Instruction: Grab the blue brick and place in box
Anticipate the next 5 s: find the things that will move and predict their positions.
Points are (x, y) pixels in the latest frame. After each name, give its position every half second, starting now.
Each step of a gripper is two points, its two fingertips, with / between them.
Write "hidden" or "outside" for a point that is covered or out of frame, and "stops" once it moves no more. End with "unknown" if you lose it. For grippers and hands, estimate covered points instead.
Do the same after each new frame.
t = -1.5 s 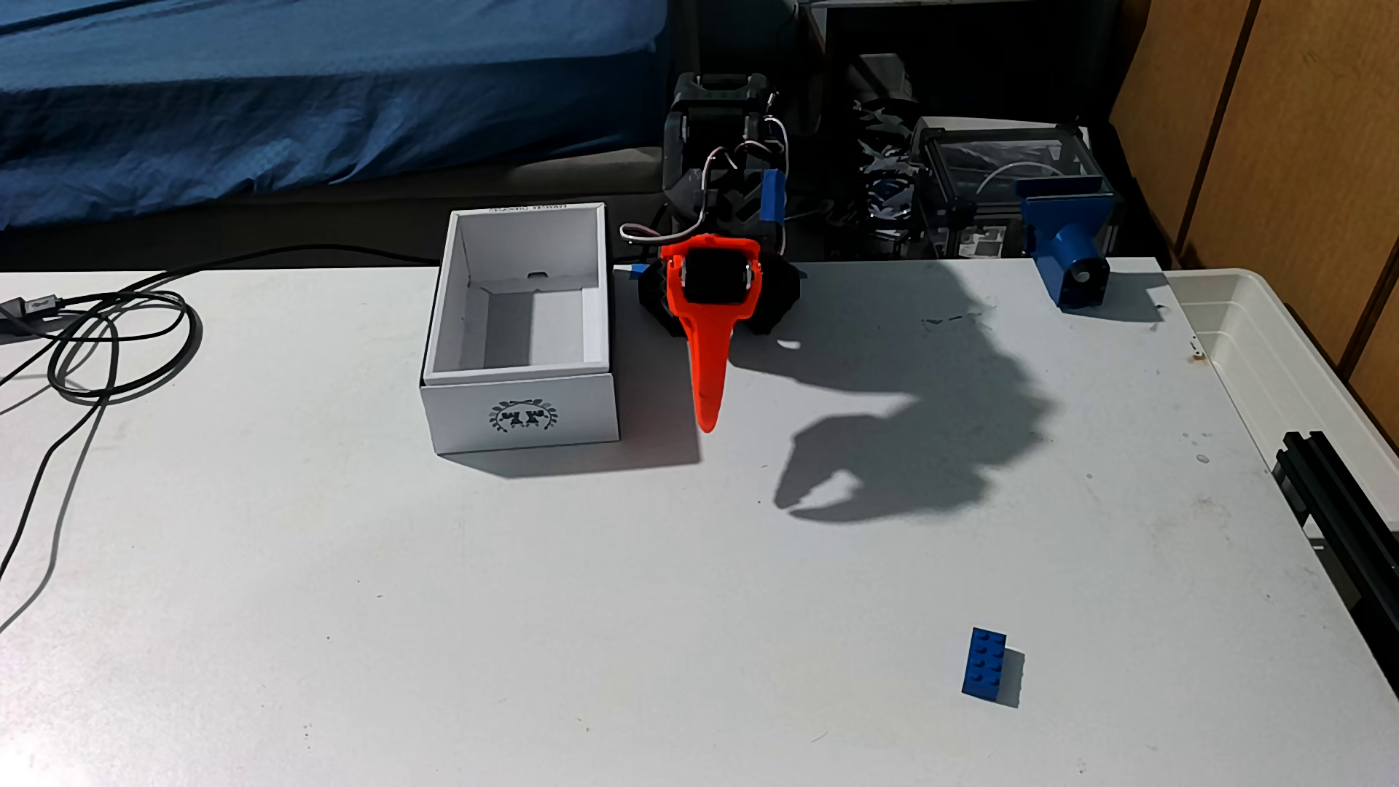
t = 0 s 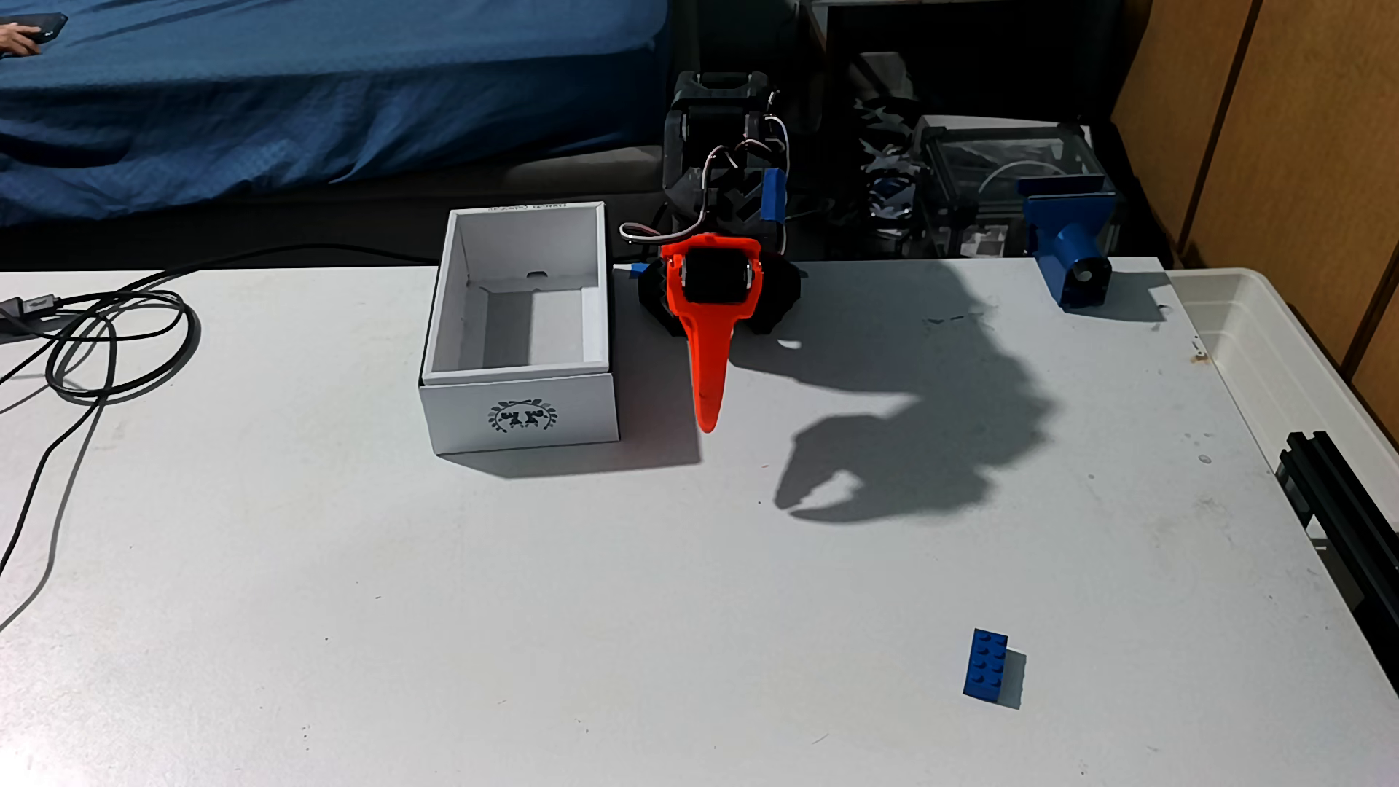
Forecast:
gripper: (709, 434)/(709, 434) (709, 434)/(709, 434) (709, 434)/(709, 434) (687, 369)/(687, 368) (610, 210)/(610, 210) (632, 278)/(632, 278) (743, 323)/(743, 323) (772, 333)/(772, 333) (811, 410)/(811, 410) (896, 492)/(896, 493) (913, 532)/(907, 532)

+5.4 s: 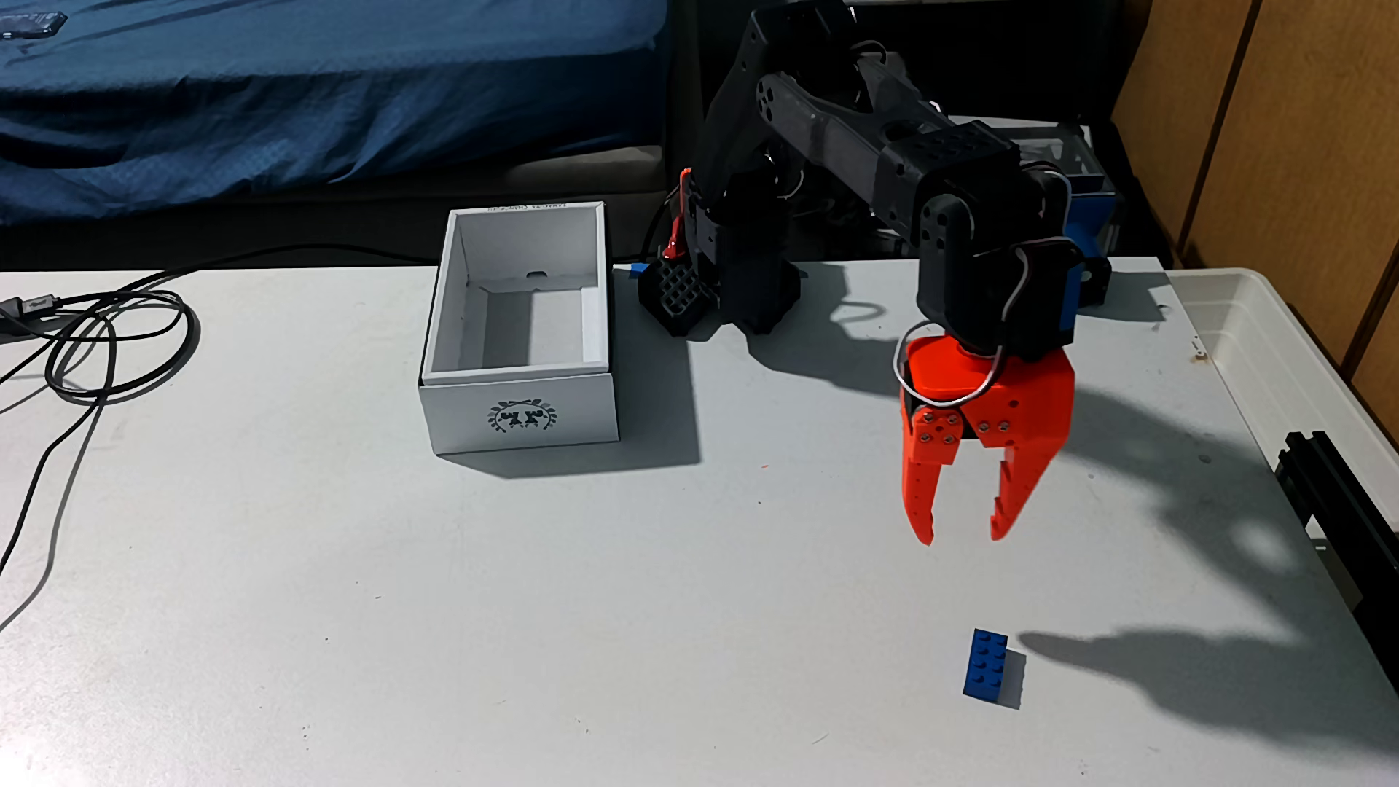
blue brick: (984, 665) (984, 665) (984, 665) (981, 664) (973, 662) (970, 660) (970, 660) (979, 659) (991, 658) (1002, 656) (922, 579)
gripper: (983, 538)/(945, 541) (1009, 594)/(931, 593) (1032, 632)/(941, 632) (1002, 670)/(914, 666) (1005, 677)/(916, 673) (1030, 690)/(940, 689) (1051, 682)/(962, 684) (1040, 677)/(975, 678) (1021, 662)/(997, 662) (1013, 658)/(997, 657) (927, 603)/(911, 601)

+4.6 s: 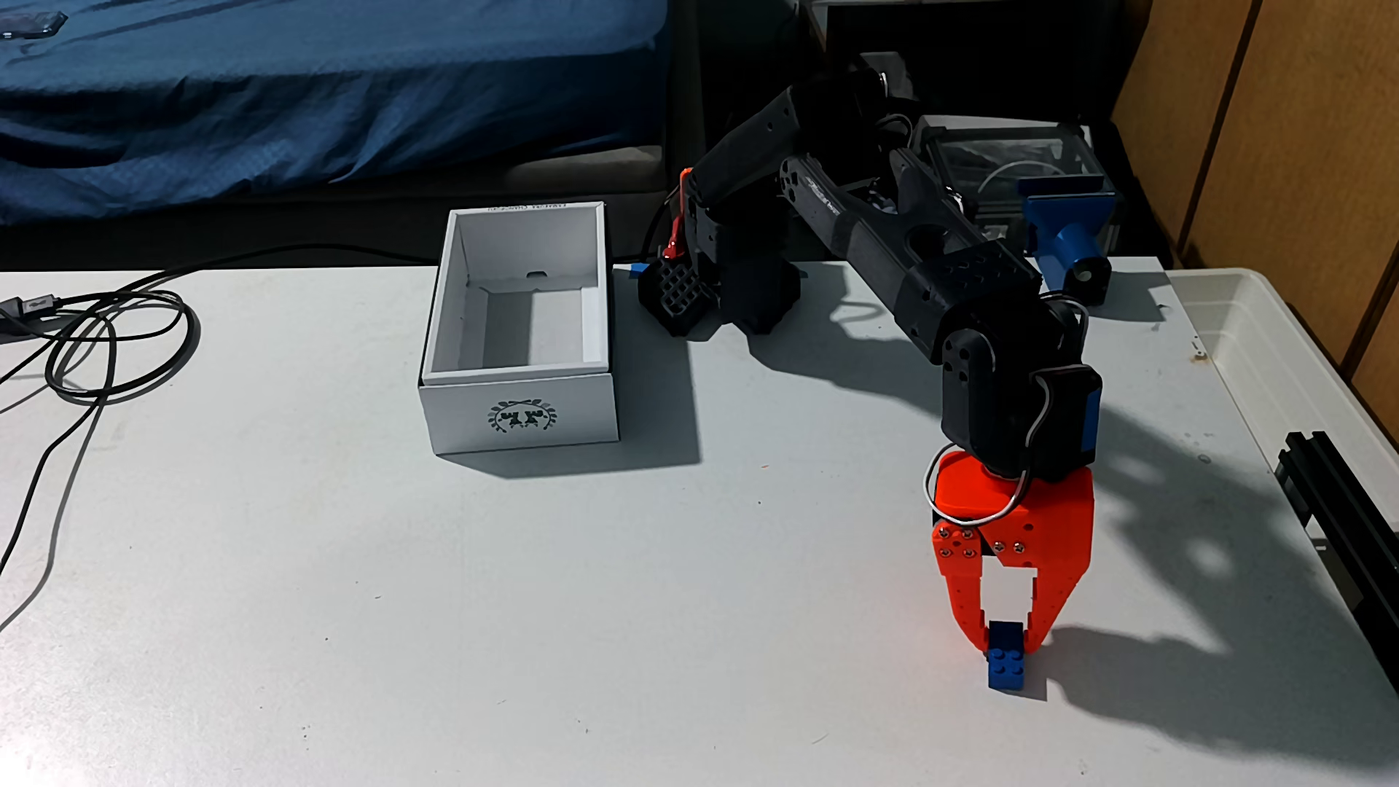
blue brick: (1006, 656) (892, 551) (778, 446) (665, 341) (626, 283) (566, 280) (519, 318) (514, 324) (510, 334) (506, 349) (503, 365)
gripper: (1006, 653)/(990, 652) (903, 575)/(887, 572) (837, 484)/(821, 483) (683, 334)/(668, 334) (642, 282)/(628, 281) (583, 289)/(570, 286) (533, 332)/(521, 329) (531, 340)/(519, 336) (520, 327)/(508, 323) (517, 317)/(484, 305) (531, 290)/(493, 277)

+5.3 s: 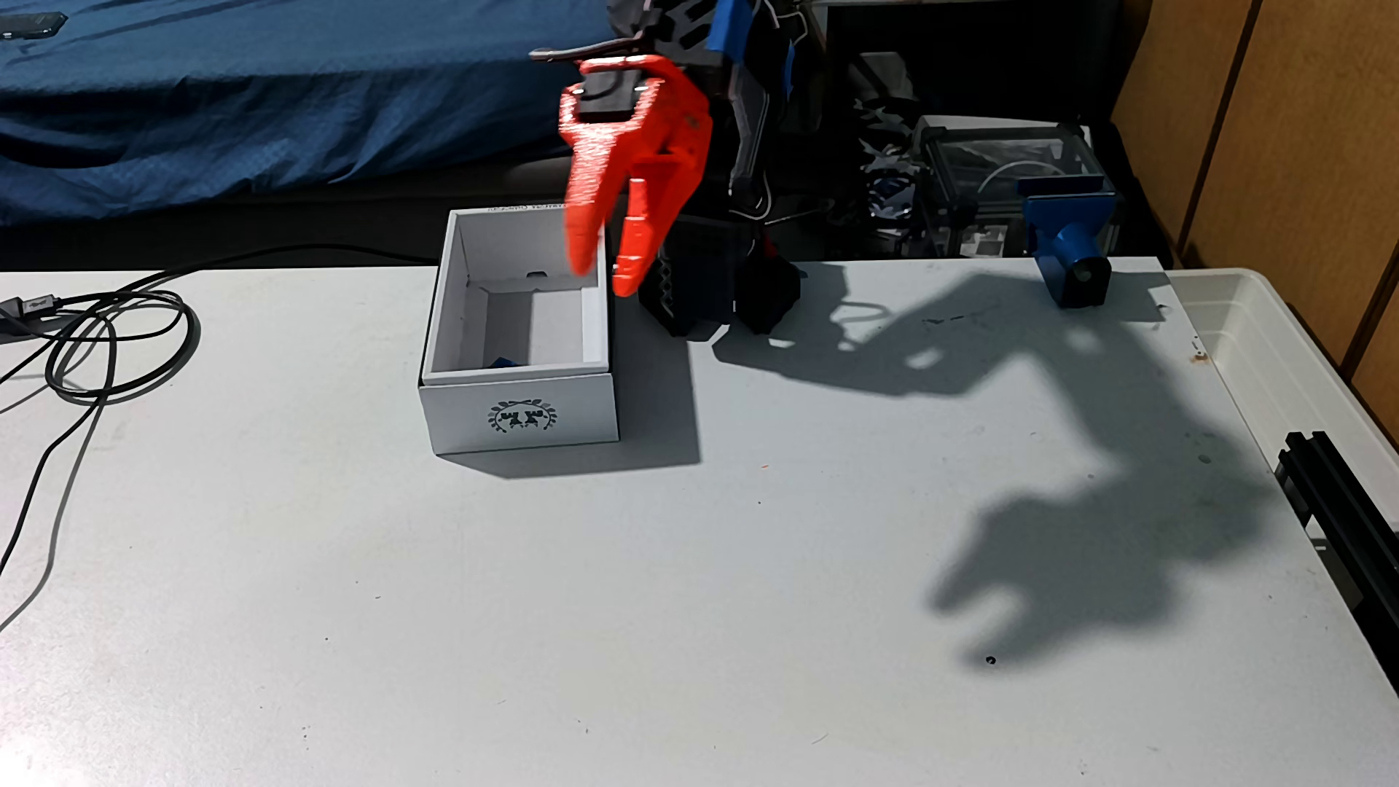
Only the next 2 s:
gripper: (617, 303)/(593, 289) (678, 323)/(670, 306) (733, 330)/(730, 305) (737, 413)/(739, 394) (731, 437)/(733, 432)

